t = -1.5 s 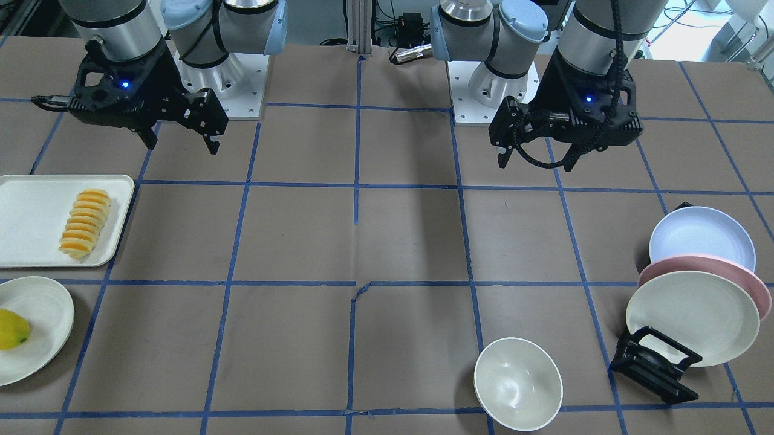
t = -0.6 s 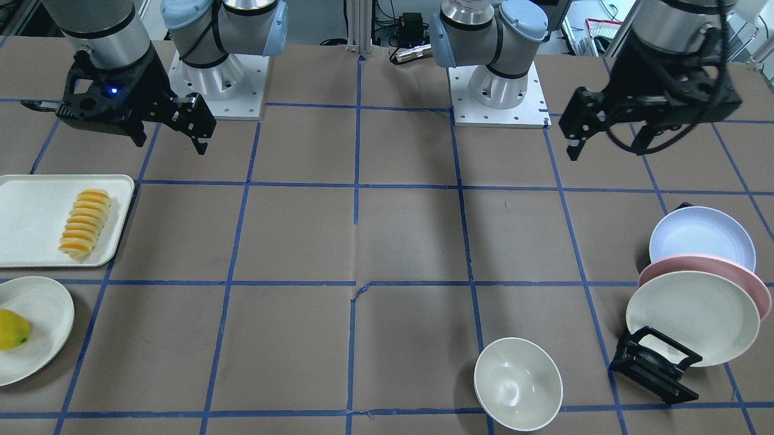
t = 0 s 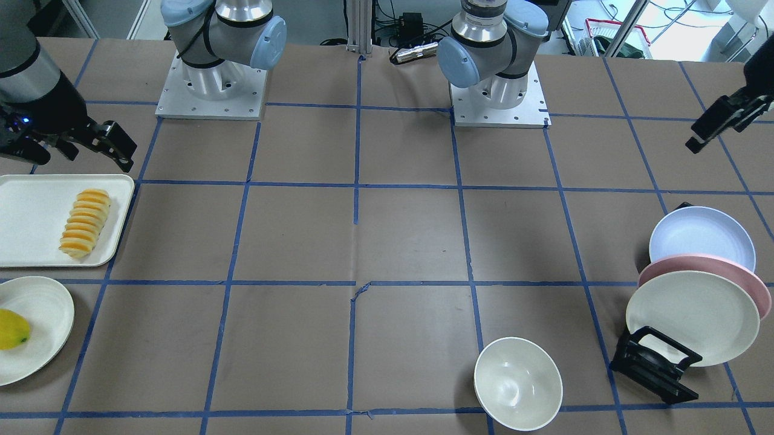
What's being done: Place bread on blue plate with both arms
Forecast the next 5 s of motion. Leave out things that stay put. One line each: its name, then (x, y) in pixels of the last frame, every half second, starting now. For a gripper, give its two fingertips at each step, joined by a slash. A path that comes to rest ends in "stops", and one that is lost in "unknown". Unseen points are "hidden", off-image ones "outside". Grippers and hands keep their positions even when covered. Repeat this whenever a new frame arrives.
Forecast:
ridged yellow bread loaf: (85, 222) (85, 222) (85, 222) (83, 223) (79, 224) (72, 228) (86, 232) (128, 237) (161, 242) stops
blue plate: (703, 242) (703, 242) (703, 242) (703, 242) (703, 242) (703, 242) (703, 240) (705, 237) (701, 227) (678, 193) (629, 179)
robot's left gripper: (732, 131)/(692, 150) (763, 161)/(738, 185) (756, 193)/(733, 218) (752, 208)/(731, 231) (744, 219)/(731, 233) (740, 221)/(728, 235) (726, 224)/(723, 228) (727, 223)/(727, 223) (740, 210)/(740, 210) (747, 163)/(747, 163) (665, 153)/(665, 153)
robot's right gripper: (127, 168)/(75, 156) (94, 195)/(46, 189) (98, 213)/(56, 208) (106, 221)/(66, 215) (96, 220)/(72, 216) (77, 217)/(68, 215) (108, 237)/(100, 235) (170, 240)/(161, 238) (175, 240)/(166, 239) stops

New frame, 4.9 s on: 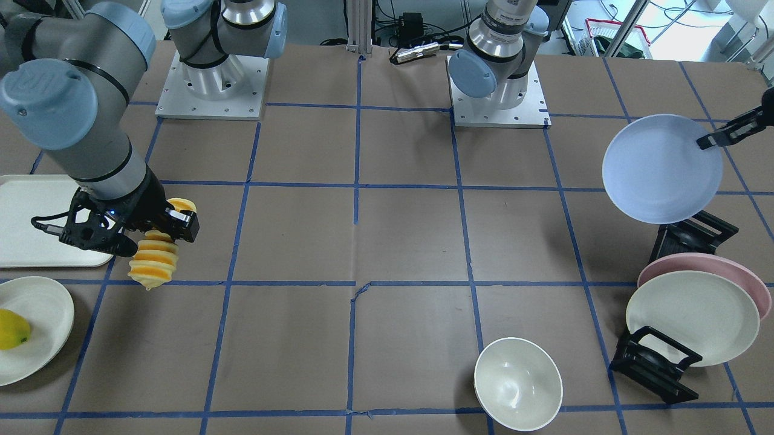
ridged yellow bread loaf: (163, 243) (165, 243) (166, 244) (173, 247) (186, 251) (212, 256) (270, 259) (329, 262) (358, 264) stops
blue plate: (662, 168) (545, 209) (428, 250) (367, 269) (359, 267) stops
robot's left gripper: (699, 146)/(699, 146) (567, 194)/(567, 194) (440, 251)/(440, 251) (402, 248)/(402, 248) (399, 247)/(389, 249) (450, 241)/(415, 248) (526, 201)/(479, 204) (566, 155)/(509, 154) (561, 147)/(502, 142) (554, 158)/(495, 152) (557, 154)/(498, 149)
robot's right gripper: (176, 241)/(167, 239) (176, 241)/(168, 239) (177, 242)/(169, 240) (179, 242)/(171, 240) (183, 246)/(174, 245) (232, 253)/(223, 252) (333, 250)/(325, 250) (360, 253)/(353, 253) (360, 252)/(353, 251) (370, 257)/(345, 256) (381, 259)/(338, 256)

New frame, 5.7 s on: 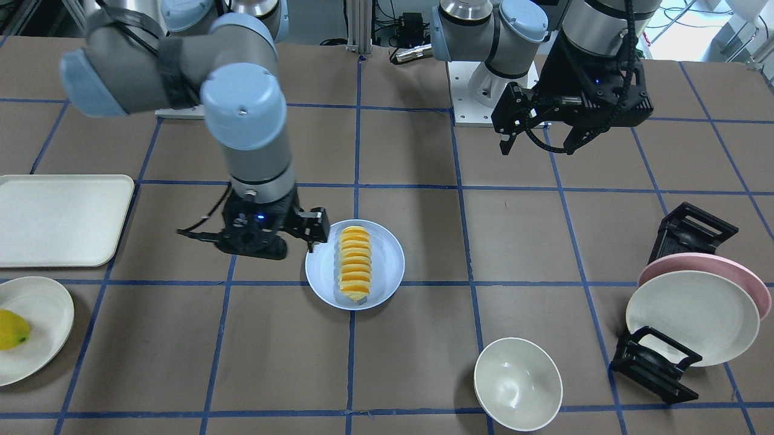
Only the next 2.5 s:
robot's left gripper: (564, 150)/(506, 150) (564, 155)/(506, 155) (562, 155)/(505, 156) (561, 155)/(503, 156) (560, 159)/(503, 160) (561, 166)/(503, 166)
robot's right gripper: (314, 250)/(262, 243) (201, 210)/(141, 195) (200, 173)/(138, 160) (211, 165)/(150, 155) stops

